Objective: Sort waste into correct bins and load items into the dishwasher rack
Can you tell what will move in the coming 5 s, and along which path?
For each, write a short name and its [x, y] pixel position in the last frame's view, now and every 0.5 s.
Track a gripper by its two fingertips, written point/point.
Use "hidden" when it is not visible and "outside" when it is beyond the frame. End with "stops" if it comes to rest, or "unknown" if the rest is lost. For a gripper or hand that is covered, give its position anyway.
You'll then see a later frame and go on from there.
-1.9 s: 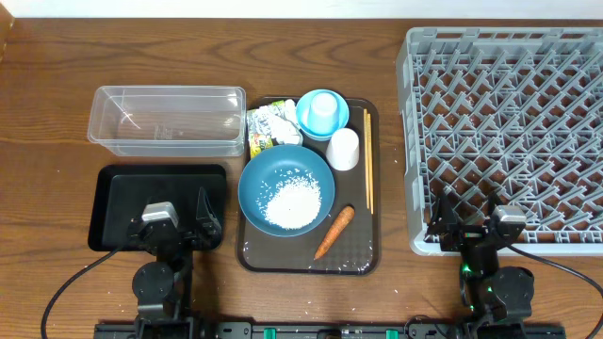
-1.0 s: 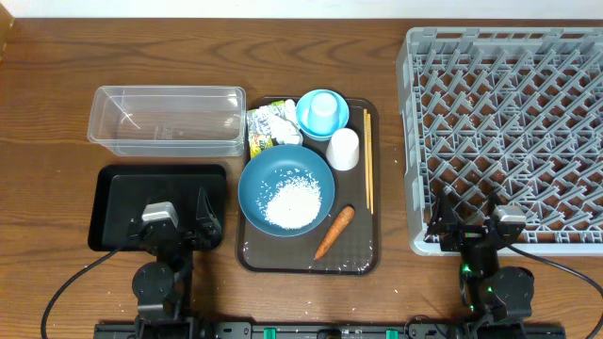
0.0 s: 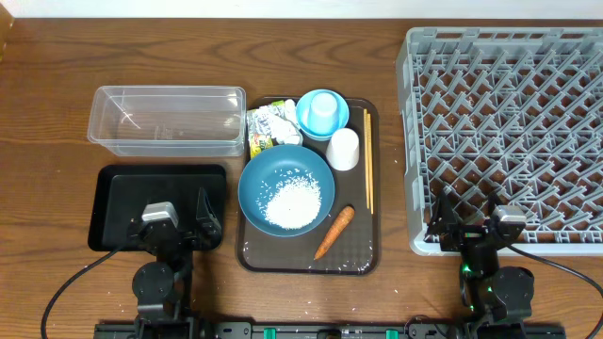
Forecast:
robot's left gripper: [154, 198]/[201, 190] [154, 198]/[201, 190] [154, 198]/[201, 190] [154, 198]/[201, 190] [169, 195]/[214, 190] [218, 195]/[247, 202] [209, 192]/[248, 183] [259, 189]/[304, 189] [288, 191]/[334, 195] [301, 196]/[346, 204] [302, 193]/[343, 204]

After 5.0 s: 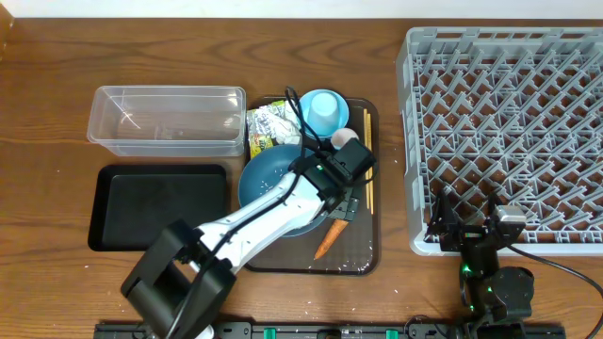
large blue plate: [286, 190] [286, 190] [286, 190] [286, 190] [284, 190] [282, 190] [284, 187] [280, 186] [273, 190] [265, 182] [235, 177]
white rice: [293, 202] [293, 202] [293, 202] [293, 202] [290, 202] [288, 202] hidden [267, 196] [260, 198] [255, 187] [229, 185]
robot's left gripper: [302, 193]/[343, 204] [306, 191]/[343, 199] [306, 193]/[342, 201] [309, 198]/[336, 203] [315, 199]/[329, 202] [325, 202]/[327, 202] [328, 194]/[329, 194] [323, 193]/[324, 193] [316, 200]/[317, 200] [314, 191]/[316, 191] [269, 162]/[270, 161]

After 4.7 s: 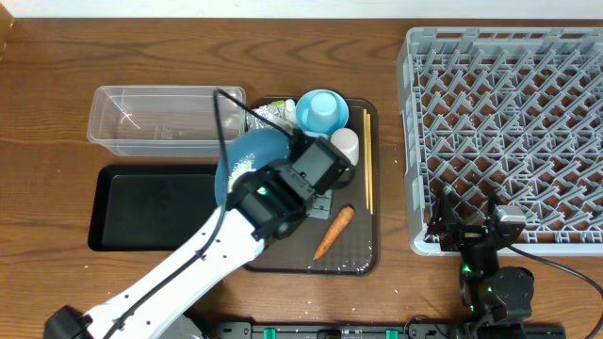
large blue plate: [260, 178] [222, 176] [184, 174] [164, 171] [168, 170] [177, 175] [182, 176] [178, 172] [172, 171] [167, 172] [170, 176]
white rice: [251, 182] [219, 187] [187, 192] [169, 195] [167, 194] [171, 200] [175, 207] stops
robot's left gripper: [308, 186]/[309, 186] [250, 153]/[251, 153] [205, 139]/[206, 138] [188, 140]/[189, 139] [181, 139]/[182, 138] [183, 156]/[183, 155] [180, 149]/[180, 148] [162, 145]/[162, 145] [159, 146]/[159, 145] [154, 146]/[154, 145] [158, 151]/[158, 150]

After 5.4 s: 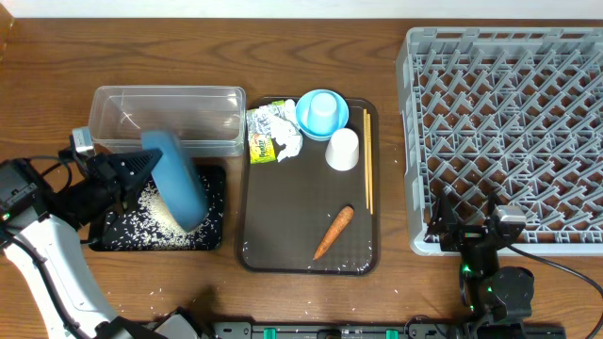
large blue plate: [175, 180] [174, 181] [189, 185] [225, 187] [260, 190] [281, 192] [283, 195] stops
robot's left gripper: [159, 153]/[159, 152] [162, 157]/[162, 156] [184, 164]/[185, 163] [246, 183]/[247, 182] [308, 196]/[309, 196] [322, 189]/[323, 189] [321, 200]/[336, 204] [325, 199]/[343, 203] [339, 229]/[360, 241] [340, 225]/[359, 238] [338, 223]/[356, 236]

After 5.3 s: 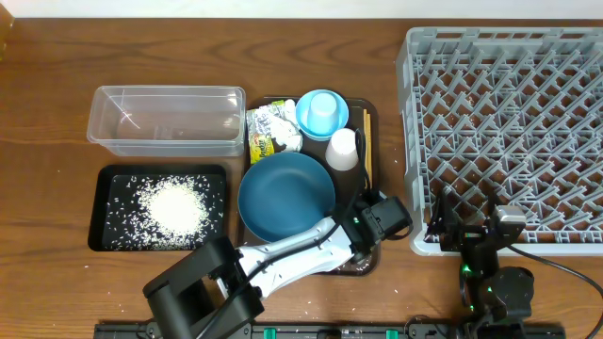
orange carrot: hidden hidden hidden hidden [221, 180] [195, 192] [168, 208] [173, 211] hidden hidden [170, 208]
robot's left gripper: [338, 223]/[355, 236] [334, 223]/[351, 236] [343, 234]/[353, 241] [354, 221]/[363, 227] [271, 168]/[283, 169] [161, 177]/[170, 170] [154, 210]/[162, 200] [155, 208]/[167, 195] [177, 173]/[203, 154] [259, 175]/[286, 172] [301, 207]/[302, 207]

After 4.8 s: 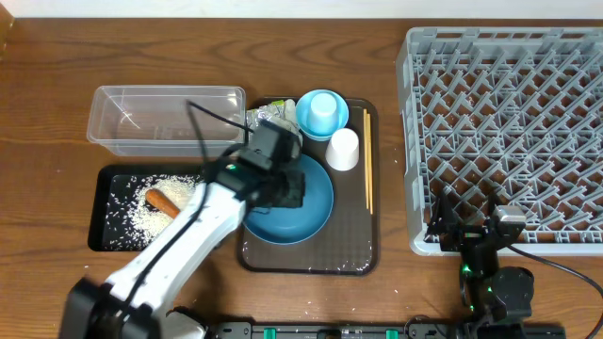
robot's left gripper: [295, 194]/[299, 194] [313, 221]/[314, 221] [325, 230]/[326, 230] [287, 155]/[325, 155] [262, 117]/[309, 112] [259, 112]/[308, 106] [263, 121]/[309, 117] [272, 135]/[307, 134] [270, 141]/[299, 140] [269, 143]/[297, 142] [283, 141]/[284, 141]

